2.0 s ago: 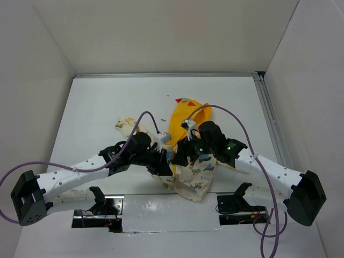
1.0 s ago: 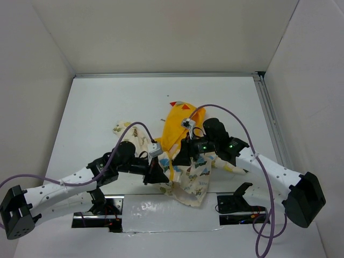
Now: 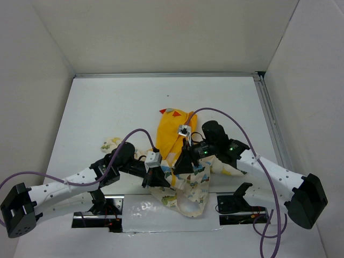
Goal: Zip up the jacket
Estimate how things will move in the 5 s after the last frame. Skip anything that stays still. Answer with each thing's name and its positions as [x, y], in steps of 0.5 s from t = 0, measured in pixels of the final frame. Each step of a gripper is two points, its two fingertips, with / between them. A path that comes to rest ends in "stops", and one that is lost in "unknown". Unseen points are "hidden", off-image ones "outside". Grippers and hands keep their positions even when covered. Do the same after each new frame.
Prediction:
yellow and cream hooded jacket: [177, 162] [177, 162] [178, 162] [178, 161] [179, 155] [191, 126] [193, 120] [190, 121] [190, 121] [190, 121] [192, 128]
robot's left gripper: [171, 184]/[171, 185] [171, 183]/[171, 183] [169, 180]/[169, 181] [168, 181]/[168, 181] [176, 153]/[176, 153] [196, 104]/[196, 104] [183, 132]/[183, 133] [163, 156]/[171, 157] [181, 143]/[193, 140] [189, 143]/[189, 143] [187, 131]/[187, 131]
robot's right gripper: [173, 173]/[174, 166] [174, 164]/[174, 164] [178, 153]/[178, 153] [179, 145]/[179, 145] [183, 141]/[194, 138] [202, 120]/[210, 124] [202, 118]/[211, 123] [193, 128]/[204, 132] [192, 132]/[203, 136] [196, 131]/[205, 136] [191, 123]/[200, 125]

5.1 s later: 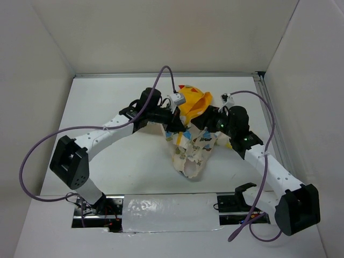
yellow and cream hooded jacket: [192, 130] [188, 127] [185, 124] [183, 124] [184, 124] [182, 126] [172, 120] [170, 122] [173, 123] [182, 129] [183, 132]
robot's left gripper: [186, 129]/[186, 129] [172, 118]/[175, 119] [148, 157]/[159, 154] [166, 159]/[177, 153] [165, 141]/[176, 136] [161, 114]/[161, 114] [142, 111]/[143, 110] [138, 115]/[147, 112] [153, 109]/[157, 108] [178, 104]/[178, 104] [176, 104]/[176, 104]
robot's right gripper: [192, 120]/[200, 121] [192, 115]/[201, 117] [184, 104]/[196, 107] [189, 111]/[201, 116] [197, 118]/[200, 120] [207, 145]/[207, 145] [195, 139]/[202, 143] [184, 129]/[192, 131] [182, 125]/[190, 129] [190, 112]/[197, 116] [182, 114]/[189, 115]

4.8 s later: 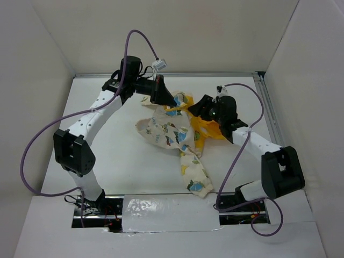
yellow and cream hooded jacket: [184, 132] [181, 134] [181, 135] [181, 136] [180, 136] [180, 136] [179, 135] stops
robot's left gripper: [177, 103]/[177, 103] [171, 104]/[171, 104] [170, 108]/[170, 108] [169, 107]/[169, 107] [166, 107]/[166, 107] [166, 107]/[166, 107] [166, 106]/[166, 106] [167, 107]/[167, 107] [164, 104]/[164, 104] stops
robot's right gripper: [188, 108]/[196, 111] [173, 122]/[177, 119] [170, 117]/[174, 111] [172, 115]/[172, 115] [175, 116]/[175, 116] [177, 115]/[179, 113] [176, 119]/[178, 112] [169, 111]/[171, 107] [170, 115]/[171, 110] [171, 116]/[172, 113] [171, 122]/[172, 121]

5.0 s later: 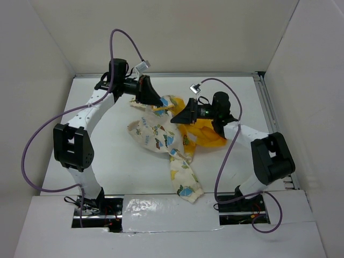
robot's left gripper: [163, 103]/[163, 103] [163, 103]/[163, 103] [160, 103]/[160, 103] [160, 104]/[160, 104] [163, 104]/[163, 104] [164, 104]/[164, 104] [164, 107]/[164, 107] [164, 108]/[164, 108] [164, 109]/[164, 109] stops
robot's right gripper: [170, 121]/[172, 120] [164, 107]/[164, 108] [167, 112]/[167, 110] [166, 110]/[168, 109] [174, 114]/[182, 111] [163, 128]/[171, 126] [160, 119]/[168, 118] [162, 117]/[165, 117] [164, 118]/[164, 118] [168, 123]/[168, 123] [169, 121]/[169, 121]

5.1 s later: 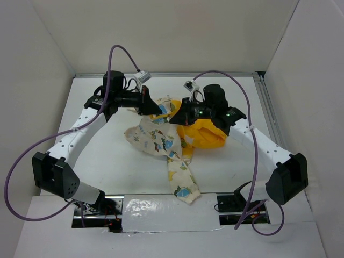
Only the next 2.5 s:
yellow and cream hooded jacket: [176, 137] [176, 137] [169, 136] [164, 136] [163, 133] [162, 134]
robot's left gripper: [162, 110]/[162, 110] [162, 113]/[163, 114] [151, 108]/[151, 108] [142, 107]/[143, 107] [129, 104]/[136, 105] [116, 108]/[130, 103]
robot's right gripper: [171, 121]/[171, 121] [176, 124]/[176, 124] [175, 127]/[175, 127] [187, 125]/[187, 125] [222, 109]/[222, 110] [216, 104]/[230, 111]

